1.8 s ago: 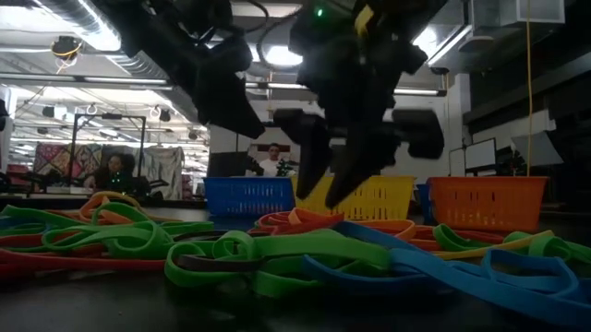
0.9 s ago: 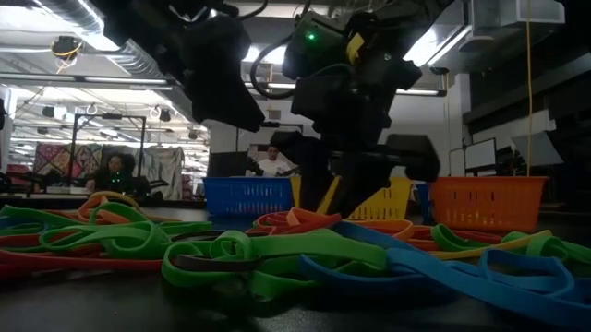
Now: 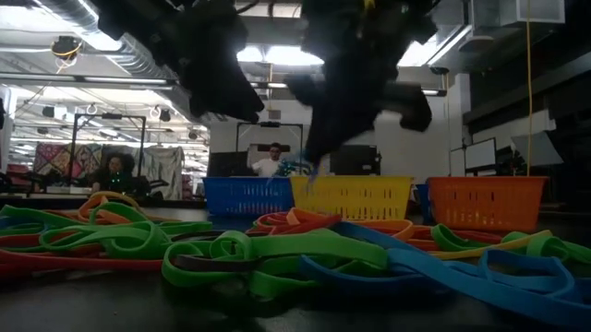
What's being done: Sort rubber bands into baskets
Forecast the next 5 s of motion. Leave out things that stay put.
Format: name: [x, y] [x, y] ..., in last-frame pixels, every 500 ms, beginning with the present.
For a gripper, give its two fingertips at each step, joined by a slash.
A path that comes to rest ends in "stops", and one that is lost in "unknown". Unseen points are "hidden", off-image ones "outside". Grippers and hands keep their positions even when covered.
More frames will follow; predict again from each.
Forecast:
thin blue rubber band: [295, 173] [271, 112] [287, 139] [287, 169] hidden hidden hidden hidden hidden hidden hidden
thin yellow rubber band: [118, 205] [118, 205] [118, 205] [118, 205] [118, 205] [118, 205] [118, 207] [126, 198] [170, 196] [209, 193] [231, 180]
red rubber band: [100, 208] [100, 208] [100, 208] [100, 208] [100, 208] [100, 208] [101, 206] [108, 197] [144, 194] [187, 190] [200, 182]
red rubber band: [70, 215] [70, 215] [70, 215] [70, 215] [70, 215] [70, 215] [71, 215] [73, 215] [100, 209] [135, 211] [146, 207]
robot's left gripper: [258, 119]/[262, 108] [249, 90]/[248, 74] [224, 97]/[219, 80] [189, 139]/[190, 126] [156, 191]/[159, 184] [135, 194]/[139, 186] [129, 218]/[132, 214] [146, 202]/[146, 201] [192, 180]/[192, 180] [233, 164]/[233, 164] [261, 145]/[261, 145]
robot's right gripper: [310, 156]/[308, 155] [283, 106]/[283, 106] [298, 130]/[298, 129] [300, 145]/[300, 141] [301, 152]/[301, 146] [303, 154]/[303, 148] [306, 157]/[305, 151] [292, 140]/[292, 144] [279, 124]/[274, 130] [274, 117]/[265, 122] [274, 111]/[266, 120]

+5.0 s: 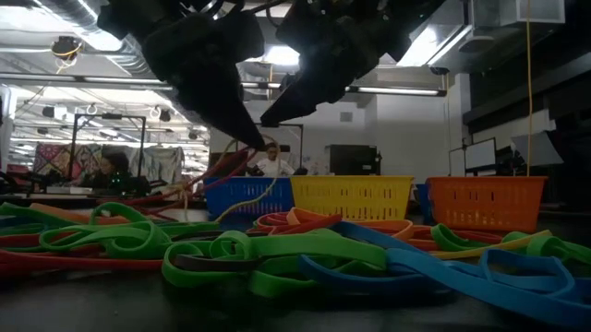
thin yellow rubber band: [231, 180] [237, 181] [238, 182] [280, 165] [348, 137] [417, 126] [480, 134] [454, 166] hidden hidden hidden
red rubber band: [200, 182] [203, 183] [205, 183] [206, 197] [208, 220] [209, 224] [209, 224] [209, 224] [209, 224] [209, 224] [206, 217]
red rubber band: [146, 207] [148, 207] [148, 207] [148, 211] [149, 217] stops
robot's left gripper: [261, 145]/[261, 145] [264, 144]/[264, 144] [264, 145]/[264, 144] [262, 147]/[262, 144] [261, 150]/[261, 144] [256, 154]/[257, 148] [252, 156]/[255, 150] [243, 160]/[244, 148] [199, 219]/[198, 216] [197, 233]/[196, 233] [215, 222]/[215, 222]
robot's right gripper: [274, 111]/[266, 120] [282, 119]/[276, 130] [281, 149]/[277, 156] [301, 162]/[301, 163] [361, 107]/[361, 108] [431, 96]/[431, 96] [471, 113]/[470, 113] [449, 155]/[446, 155] [446, 154]/[435, 156] [439, 154]/[428, 155] [435, 154]/[425, 155]

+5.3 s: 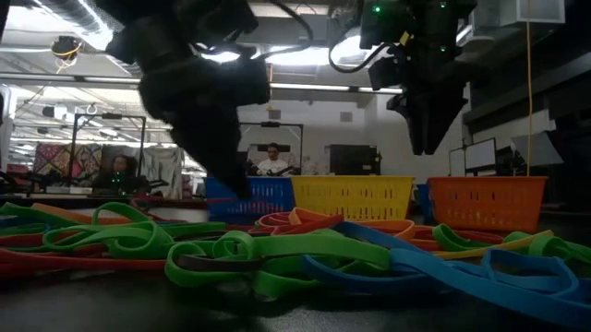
red rubber band: [203, 207] [257, 184] [331, 141] [344, 146] hidden hidden hidden hidden hidden hidden hidden
red rubber band: [151, 210] [187, 209] [194, 218] stops
green rubber band: [467, 240] [467, 240] [467, 240] [467, 240] [467, 240] [467, 240] [467, 240] [467, 240] [471, 241] [474, 241] [470, 170]
blue rubber band: [164, 223] [174, 213] [182, 215] stops
robot's left gripper: [248, 198]/[248, 198] [299, 151]/[299, 151] [345, 92]/[345, 92] [350, 86]/[350, 86] [341, 99]/[343, 97] [340, 101]/[343, 97] [333, 110]/[336, 107] stops
robot's right gripper: [428, 153]/[418, 154] [424, 153]/[414, 154] [415, 152]/[406, 153] [420, 146]/[410, 151] [442, 122]/[430, 136] [508, 102]/[476, 119] [580, 125]/[523, 143] [557, 194]/[510, 196] [529, 255]/[488, 245] [512, 252]/[498, 248] [487, 171]/[486, 171]

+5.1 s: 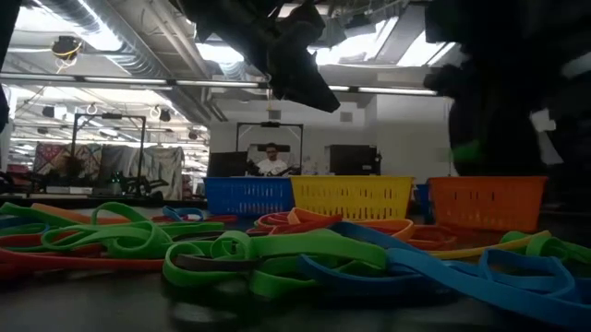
red rubber band: [196, 219] [196, 219] [196, 219] [196, 219] [196, 219] [196, 219] [196, 219] [212, 213] [284, 184] [336, 164] [347, 144]
green rubber band: [469, 152] [428, 124] [442, 157] hidden hidden hidden hidden hidden hidden hidden hidden
blue rubber band: [184, 215] [184, 215] [184, 215] [184, 215] [184, 215] [184, 215] [184, 215] [191, 215] [222, 217] [229, 223] [230, 222]
robot's left gripper: [334, 109]/[337, 106] [334, 109]/[337, 107] [315, 112]/[316, 109] [238, 141]/[235, 138] [245, 159]/[245, 155] [240, 205]/[241, 204] [233, 226]/[236, 228] [244, 216]/[244, 216] [304, 144]/[304, 144] [345, 96]/[345, 96] [354, 83]/[354, 83]
robot's right gripper: [481, 149]/[480, 149] [443, 120]/[443, 120] [457, 152]/[457, 152] [452, 159]/[451, 159] [449, 159]/[447, 158] [447, 158]/[445, 158] [443, 158]/[441, 157] [441, 157]/[439, 156] [439, 156]/[437, 157] [434, 152]/[432, 154] [435, 127]/[430, 137]

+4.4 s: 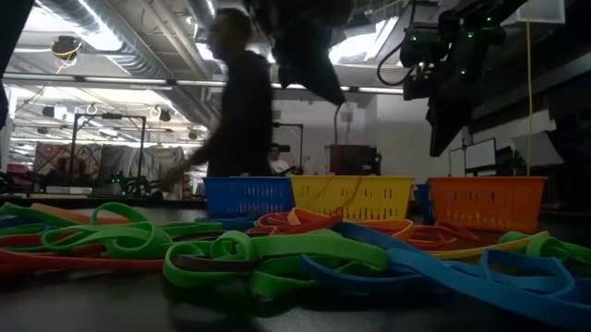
red rubber band: [333, 168] [344, 148] [351, 136] hidden hidden hidden hidden hidden hidden hidden hidden
green rubber band: [550, 249] [550, 249] [550, 249] [550, 249] [550, 249] [550, 249] [521, 195] [491, 141] [449, 126] [437, 142] hidden
robot's left gripper: [340, 102]/[340, 102] [356, 80]/[356, 80] [344, 99]/[344, 99] [328, 126]/[330, 124] [328, 126]/[330, 124] [329, 125]/[331, 123] [330, 125]/[332, 122] [330, 125]/[332, 123] [329, 125]/[331, 123] [280, 121]/[276, 118] [254, 114]/[249, 108]
robot's right gripper: [435, 154]/[433, 155] [434, 130]/[430, 140] [444, 114]/[435, 127] [490, 98]/[474, 112] outside/[553, 157] outside/[557, 258] [589, 249]/[586, 249] [528, 136]/[526, 137] [450, 124]/[450, 123] [447, 143]/[446, 143] [442, 149]/[442, 148]

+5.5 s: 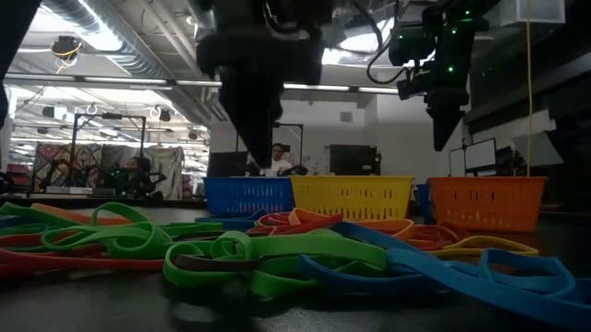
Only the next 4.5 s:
blue rubber band: [231, 221] [231, 223] [229, 218] [256, 148] [275, 112] [273, 131] hidden hidden hidden hidden
robot's left gripper: [265, 167]/[263, 165] [263, 216]/[260, 218] [256, 218]/[256, 219] [269, 145]/[269, 145] [293, 90]/[293, 90] [281, 116]/[281, 116] [280, 159]/[280, 159] [280, 162]/[282, 163] [286, 160]/[287, 162] [293, 158]/[293, 161]
robot's right gripper: [438, 149]/[438, 148] [438, 149]/[438, 148] [435, 137]/[434, 144] [440, 126]/[436, 136] [455, 97]/[442, 110] [471, 60]/[455, 80] [521, 151]/[494, 161] [505, 222]/[480, 221] [512, 256]/[486, 249] [504, 250]/[502, 250]

